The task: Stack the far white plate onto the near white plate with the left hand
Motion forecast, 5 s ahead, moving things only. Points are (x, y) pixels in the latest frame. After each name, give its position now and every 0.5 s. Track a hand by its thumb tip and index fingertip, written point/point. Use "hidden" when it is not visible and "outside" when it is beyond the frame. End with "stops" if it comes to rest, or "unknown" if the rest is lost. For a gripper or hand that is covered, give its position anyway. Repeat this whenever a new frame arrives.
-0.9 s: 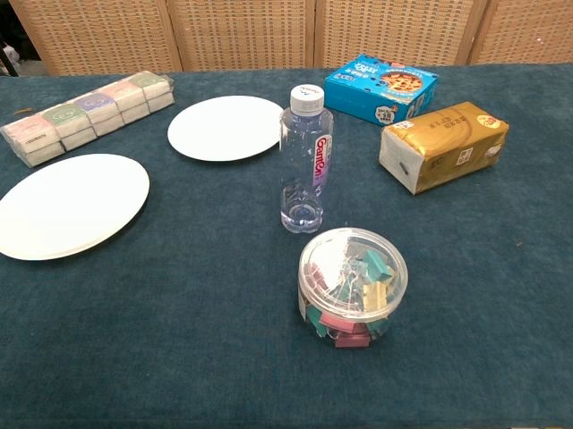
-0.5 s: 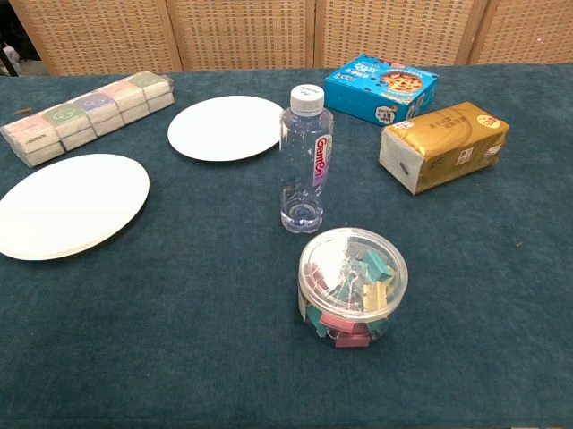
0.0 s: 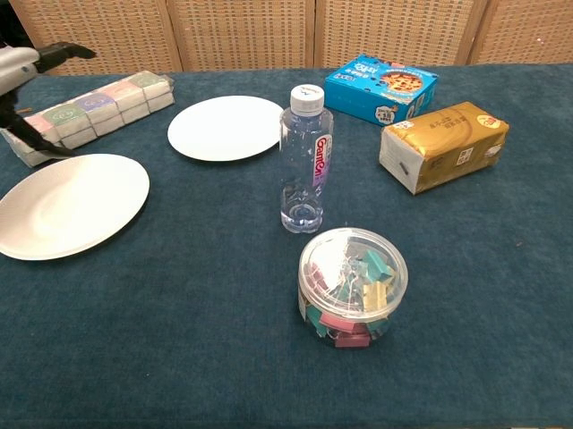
white paper plate: (227, 128) (227, 128) (227, 127) (227, 125) (222, 124) (207, 109) (168, 81) (112, 68) (71, 146) (62, 171) (63, 193)
left robot hand: (76, 154)/(96, 55) (148, 162)/(167, 75) (179, 163)/(196, 93) (193, 154)/(205, 132) (185, 144)/(189, 135) (165, 113)/(168, 107) (122, 70)/(124, 60) (50, 54)/(53, 44) outside outside (0, 192)/(16, 142)

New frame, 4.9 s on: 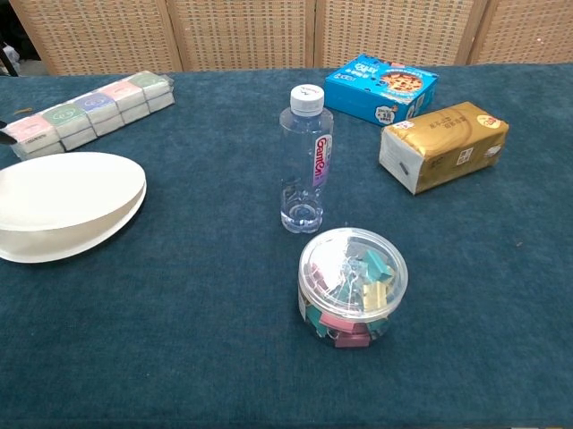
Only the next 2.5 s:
white paper plate: (63, 191) (66, 201) (68, 206) (68, 206) (65, 207) (62, 208)
left robot hand: (0, 192)/(16, 142) outside (0, 250)/(58, 184) (0, 258)/(65, 206) (0, 266)/(59, 226) (0, 268)/(47, 233)

